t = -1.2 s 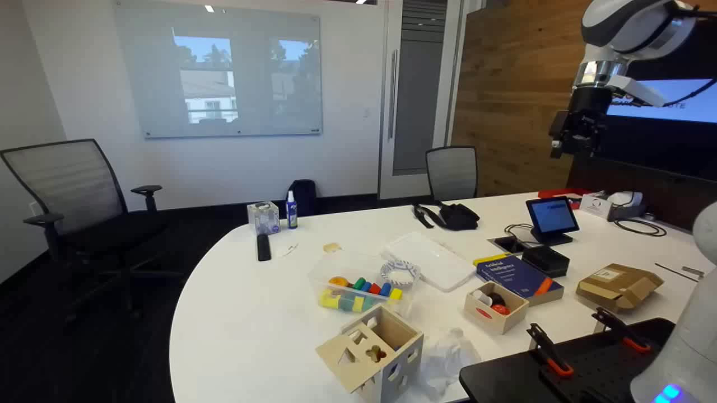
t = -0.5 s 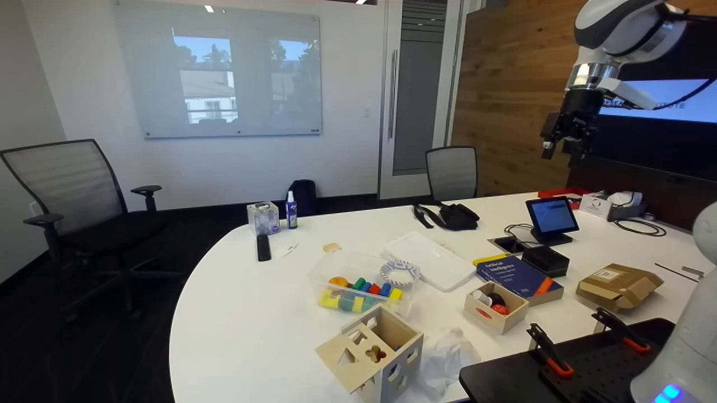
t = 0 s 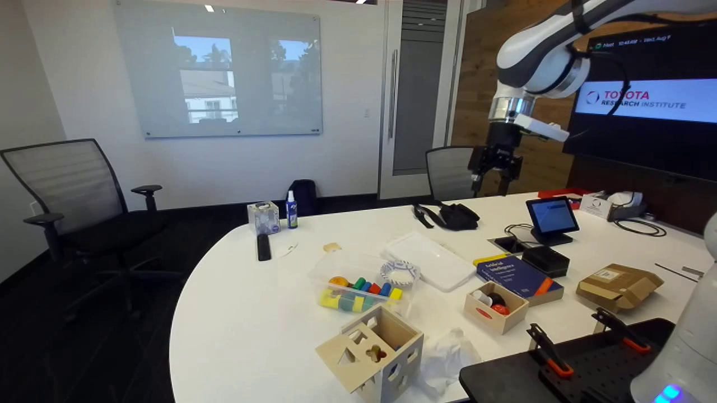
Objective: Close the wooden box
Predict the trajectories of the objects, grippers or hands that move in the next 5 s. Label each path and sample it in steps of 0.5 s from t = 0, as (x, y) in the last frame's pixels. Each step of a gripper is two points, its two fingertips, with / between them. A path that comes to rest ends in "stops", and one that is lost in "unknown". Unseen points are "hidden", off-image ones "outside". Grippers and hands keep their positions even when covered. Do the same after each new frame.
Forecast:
gripper: (499, 195)/(475, 191) (455, 234)/(434, 238) (417, 282)/(401, 295) (379, 313)/(373, 329) (356, 339)/(361, 354) (339, 372)/(348, 388) (321, 394)/outside (321, 394)/outside (325, 387)/outside (325, 379)/(334, 398) (329, 371)/(334, 390)

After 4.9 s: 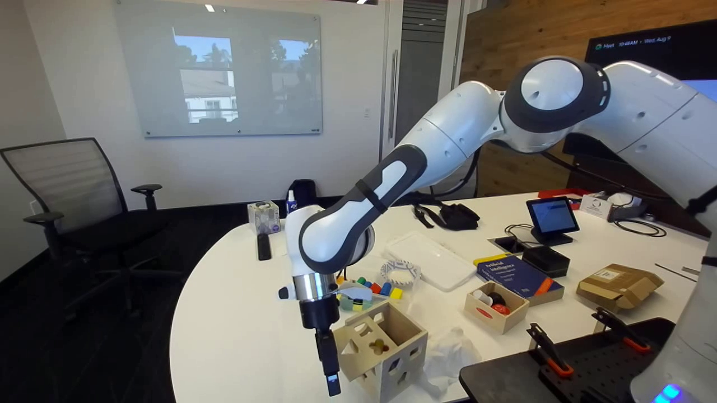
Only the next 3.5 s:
wooden lid with shape cutouts: (361, 349) (369, 344) (378, 339) (382, 336) (389, 332) (396, 328) stops
gripper: (328, 373)/(333, 392) (337, 367)/(339, 385) (345, 360)/(342, 379) (346, 351)/(337, 370) (352, 348)/(340, 367) (359, 344)/(346, 364) (366, 341)/(353, 362) (359, 329)/(343, 346)

